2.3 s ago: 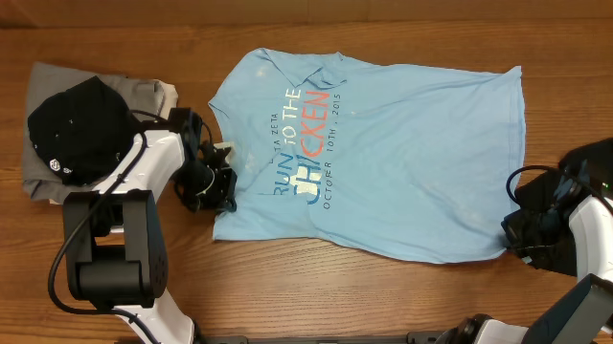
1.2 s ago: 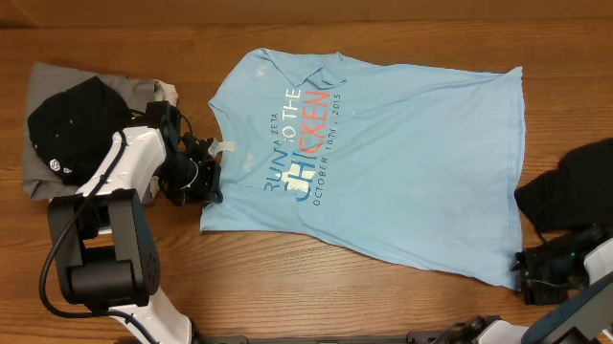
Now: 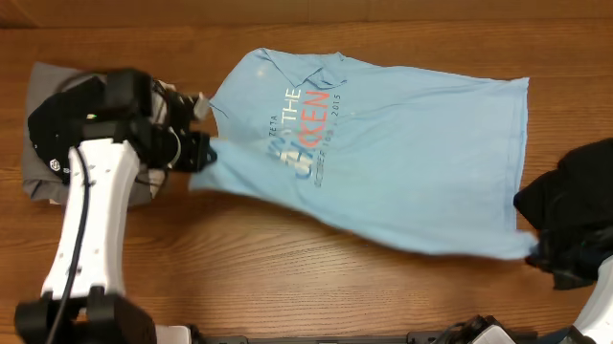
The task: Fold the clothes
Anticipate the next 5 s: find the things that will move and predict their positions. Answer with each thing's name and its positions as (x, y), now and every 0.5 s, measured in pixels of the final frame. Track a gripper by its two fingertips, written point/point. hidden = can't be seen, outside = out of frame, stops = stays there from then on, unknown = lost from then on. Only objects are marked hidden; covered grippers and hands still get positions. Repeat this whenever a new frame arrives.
light blue printed t-shirt: (375, 152) (373, 141) (369, 153) (364, 163) stops
robot's left gripper: (213, 156)/(213, 156) (214, 144)/(214, 144) (207, 180)/(208, 180) (181, 222)/(215, 217) (236, 197)/(257, 202) (254, 210)/(269, 215) (255, 201)/(273, 209) (254, 215)/(268, 221) (261, 223)/(261, 223) (262, 201)/(262, 201) (262, 202)/(262, 202)
robot's right gripper: (534, 249)/(534, 249) (528, 230)/(528, 230) (531, 244)/(531, 244) (535, 254)/(536, 254) stops

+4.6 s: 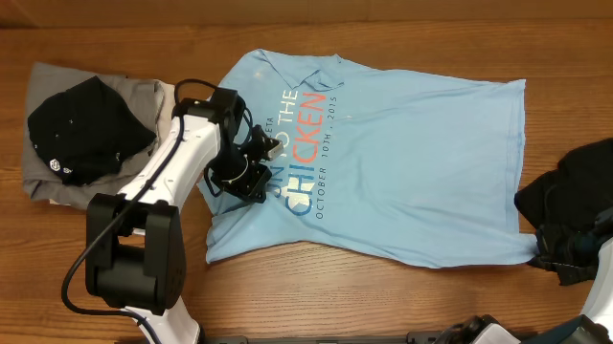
light blue printed t-shirt: (363, 161) (363, 160) (361, 148) stops
robot's left gripper: (261, 200)/(262, 200) (264, 194)/(264, 194) (277, 150)/(278, 150) (260, 151)/(288, 169) (237, 189)/(270, 200) (253, 201)/(274, 205) (247, 203)/(263, 205) (248, 189)/(267, 191) (246, 205)/(260, 206) (242, 201)/(256, 199) (251, 210)/(257, 210)
robot's right gripper: (537, 253)/(537, 254) (537, 251)/(537, 252) (546, 229)/(546, 229) (538, 230)/(538, 230) stops

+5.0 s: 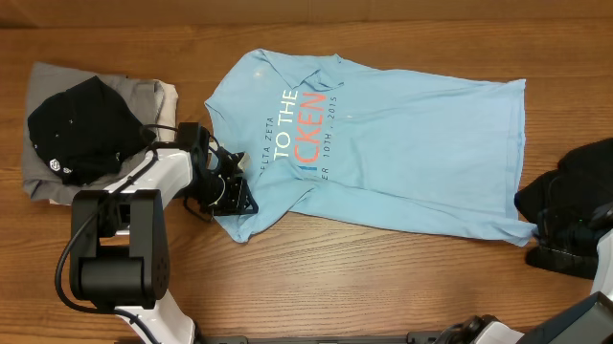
robot's left gripper: (251, 210)/(257, 210) (243, 174)/(248, 174) (235, 202)/(255, 202) (245, 208)/(252, 208) (243, 197)/(243, 197) (231, 153)/(232, 153) (235, 131)/(236, 131) (227, 128)/(243, 131) (202, 181)/(223, 182) (212, 194)/(217, 194) (195, 187)/(195, 187)
robot's right gripper: (535, 232)/(535, 232) (535, 232)/(535, 232) (535, 232)/(535, 232) (535, 232)/(535, 233) (535, 232)/(535, 233) (536, 221)/(536, 221) (537, 213)/(537, 213) stops

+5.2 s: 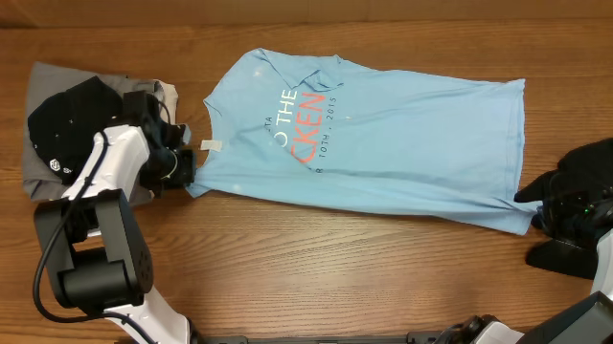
robot's left gripper: (186, 183)/(187, 183) (184, 179)/(184, 179) (181, 179)/(188, 178) (182, 178)/(190, 177) (182, 175)/(190, 174) (179, 175)/(204, 171) (205, 123)/(235, 130) (231, 127)/(254, 135) (236, 124)/(236, 124) (223, 113)/(224, 113) (223, 115)/(224, 116)
robot's right gripper: (540, 208)/(541, 211) (531, 216)/(538, 238) (523, 190)/(532, 206) (507, 201)/(513, 209) (508, 178)/(508, 179) (508, 175)/(519, 188) (508, 178)/(518, 191) (506, 179)/(517, 193) (508, 180)/(518, 194) (507, 184)/(519, 198) (500, 196)/(500, 196)

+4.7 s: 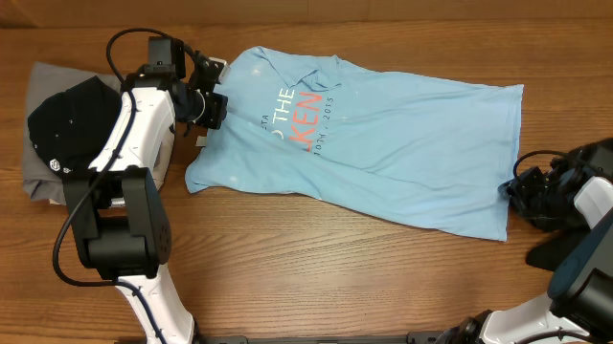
light blue printed t-shirt: (361, 141) (361, 141) (361, 139) (361, 137) (361, 138) (361, 139) (361, 139) (361, 139) (361, 140) (358, 149) (355, 159)
robot's left gripper: (223, 114)/(224, 114) (223, 115)/(223, 115) (217, 115)/(218, 115) (216, 115)/(217, 115) (199, 117)/(230, 123) (210, 126)/(239, 130) (218, 163)/(244, 161) (188, 176)/(223, 168) (190, 185)/(223, 175) (201, 186)/(205, 184) (191, 215)/(191, 215)
robot's right gripper: (500, 189)/(510, 202) (500, 197)/(500, 197) (512, 186)/(512, 186) (515, 178)/(515, 178) (505, 166)/(523, 188) (493, 171)/(503, 189) (488, 204)/(504, 232) (492, 206)/(498, 217) (483, 226)/(483, 226) (489, 230)/(489, 230) (510, 239)/(510, 240)

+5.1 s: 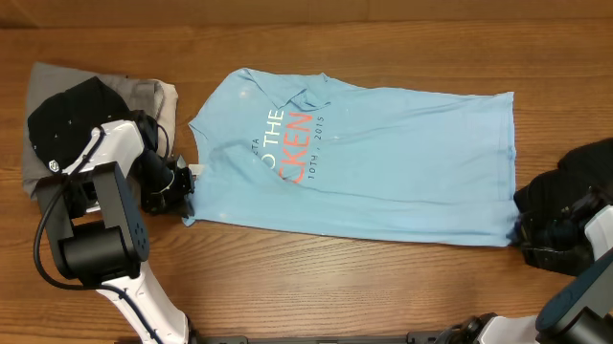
robot's left gripper: (188, 216)/(193, 214) (182, 200)/(199, 193) (225, 134)/(229, 134) (233, 144)/(246, 148) (239, 162)/(239, 162) (238, 192)/(241, 193) (235, 208)/(249, 208) (236, 180)/(249, 181) (236, 176)/(254, 179) (250, 170)/(254, 171) (253, 149)/(256, 150)
robot's right gripper: (509, 237)/(512, 244) (526, 202)/(535, 222) (488, 174)/(499, 188) (479, 176)/(490, 190) stops

